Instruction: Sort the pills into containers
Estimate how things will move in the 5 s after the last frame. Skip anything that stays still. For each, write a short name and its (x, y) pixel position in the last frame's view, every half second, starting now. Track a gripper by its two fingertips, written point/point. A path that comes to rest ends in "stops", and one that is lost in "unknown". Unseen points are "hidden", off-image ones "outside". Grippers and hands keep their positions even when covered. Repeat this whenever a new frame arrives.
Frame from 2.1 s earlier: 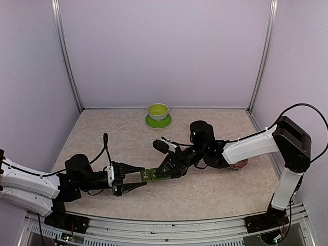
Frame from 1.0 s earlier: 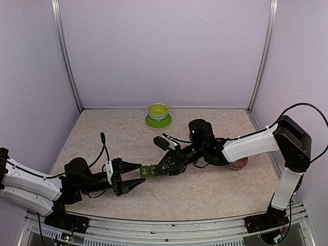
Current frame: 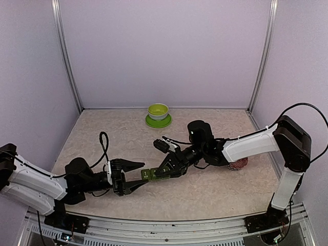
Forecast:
robot's left gripper: (144, 165)/(148, 180) (146, 165)/(149, 185) (147, 168)/(149, 183) (147, 170)/(149, 182) (148, 170)/(150, 182) (146, 165)/(148, 178) (142, 157)/(145, 180) (147, 168)/(149, 184) (145, 165)/(148, 184) (147, 168)/(149, 184) (149, 172)/(150, 184)

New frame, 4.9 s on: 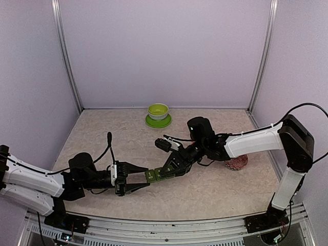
robot's left gripper: (148, 170)/(149, 184) (149, 172)/(151, 186) (151, 172)/(153, 187) (152, 173)/(153, 185) (152, 170)/(154, 186) (152, 168)/(154, 185) (152, 167)/(155, 181) (151, 166)/(154, 179) (150, 167)/(153, 182) stops

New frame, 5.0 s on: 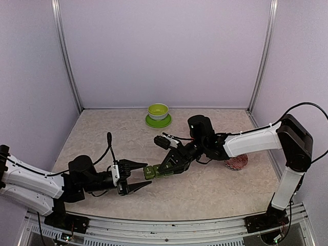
green pill organizer: (158, 171) (159, 171) (160, 174) (159, 177) (158, 178) (158, 179) (158, 178) (157, 177) (158, 168) (160, 158) (161, 157)
robot's left gripper: (147, 165)/(151, 181) (144, 160)/(149, 179) (143, 157)/(149, 176) (141, 154)/(149, 171) (142, 151)/(150, 167) (140, 149)/(149, 163) (145, 152)/(153, 166) (140, 148)/(150, 162) (113, 136)/(133, 148) stops
robot's right gripper: (159, 171)/(159, 174) (159, 173)/(160, 175) (160, 176)/(161, 178) (161, 179)/(161, 181) (159, 181)/(160, 182) (159, 182)/(160, 183) (159, 180)/(159, 182) (159, 180)/(159, 182) (160, 172)/(161, 174) (159, 158)/(161, 160) (159, 156)/(162, 159)

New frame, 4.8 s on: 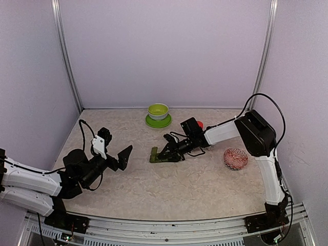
robot's left gripper: (112, 136)/(131, 146) (112, 136)/(131, 146) (112, 137)/(132, 147) (113, 137)/(132, 148) (113, 137)/(132, 148) (113, 137)/(132, 147) (113, 137)/(132, 147) (113, 137)/(132, 147) (115, 134)/(137, 142) stops
robot's right gripper: (159, 157)/(162, 160) (161, 156)/(165, 159) (162, 155)/(166, 159) (164, 154)/(170, 158) (164, 156)/(172, 158) (166, 156)/(176, 157) (169, 159)/(185, 156) (172, 151)/(190, 145) (192, 139)/(210, 136) (177, 159)/(194, 151) (173, 164)/(190, 155)

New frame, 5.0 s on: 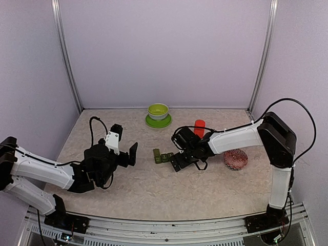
green pill organizer: (163, 157) (161, 155) (158, 153) (155, 152) (152, 151) stops
robot's right gripper: (173, 164)/(190, 155) (171, 159)/(189, 150) (170, 151)/(187, 144) (162, 148)/(178, 140) (157, 148)/(172, 139) (165, 140)/(183, 131) (195, 141)/(214, 137) (206, 145)/(223, 143) (205, 146)/(216, 144) (206, 144)/(212, 144) (187, 154)/(192, 151)

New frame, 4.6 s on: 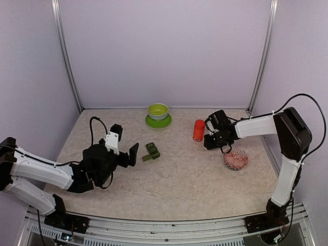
small white pill bottle: (209, 145) hidden hidden hidden hidden (169, 167) (169, 167) hidden (168, 166) stops
robot's left gripper: (116, 138)/(138, 144) (116, 138)/(138, 144) (116, 139)/(138, 146) (116, 139)/(138, 146) (121, 141)/(142, 151) (146, 144)/(164, 158) (160, 148)/(175, 164) (161, 152)/(174, 163) (165, 157)/(173, 164) (166, 156)/(172, 162) (165, 149)/(175, 159)
robot's right gripper: (205, 145)/(210, 144) (181, 158)/(186, 154) (170, 166)/(174, 161) (165, 172)/(171, 164) (166, 173)/(178, 158) (181, 172)/(196, 159) (193, 159)/(210, 151) (196, 158)/(213, 150) (197, 159)/(214, 152) (188, 163)/(203, 154) (185, 161)/(196, 150)

